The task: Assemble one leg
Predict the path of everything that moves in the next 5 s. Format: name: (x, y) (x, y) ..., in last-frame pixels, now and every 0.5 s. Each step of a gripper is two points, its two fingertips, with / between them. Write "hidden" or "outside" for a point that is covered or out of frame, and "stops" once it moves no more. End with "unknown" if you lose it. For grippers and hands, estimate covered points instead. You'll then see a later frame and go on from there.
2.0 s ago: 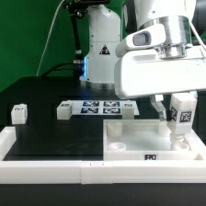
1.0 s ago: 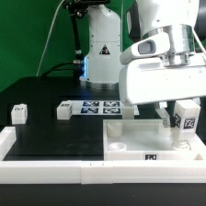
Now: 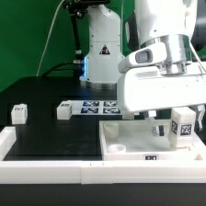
gripper: (163, 134)/(192, 131) (162, 134)/(193, 130) (157, 117)/(190, 113) (163, 117)/(195, 111) (163, 117)/(198, 112) (167, 118)/(196, 115) (174, 117)/(190, 116) (175, 116)/(192, 117) (179, 115)/(193, 119) (179, 114)/(194, 120) (167, 118)/(204, 121)

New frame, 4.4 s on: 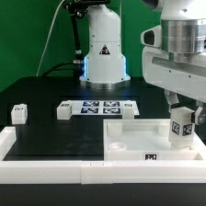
gripper: (179, 114)/(194, 120) (168, 116)/(204, 121) (170, 120)/(204, 118) (173, 122)/(200, 117) (178, 120)/(193, 119) (175, 118)/(192, 122) (175, 117)/(188, 122) (166, 116)/(202, 124) (166, 121)/(203, 119) (169, 123)/(195, 117) (174, 121)/(190, 119)

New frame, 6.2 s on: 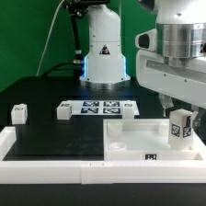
gripper: (175, 118)/(188, 124) (164, 117)/(201, 124) (168, 122)/(204, 119) (168, 124)/(198, 117) (176, 122)/(190, 119) (173, 120)/(190, 122) (174, 118)/(188, 123) (168, 116)/(199, 126) (166, 123)/(204, 123) (167, 128)/(197, 121) (174, 126)/(188, 123)

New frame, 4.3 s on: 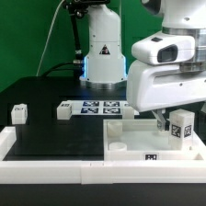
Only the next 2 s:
white table leg with tags: (182, 131) (179, 132) (182, 132) (172, 131) (174, 131)
white square tabletop: (151, 141) (150, 140) (150, 141) (141, 136) (144, 139)
gripper: (167, 128)/(200, 122) (172, 127)/(190, 122) (176, 125)/(192, 124) (166, 122)/(182, 126) (157, 121)/(176, 127)

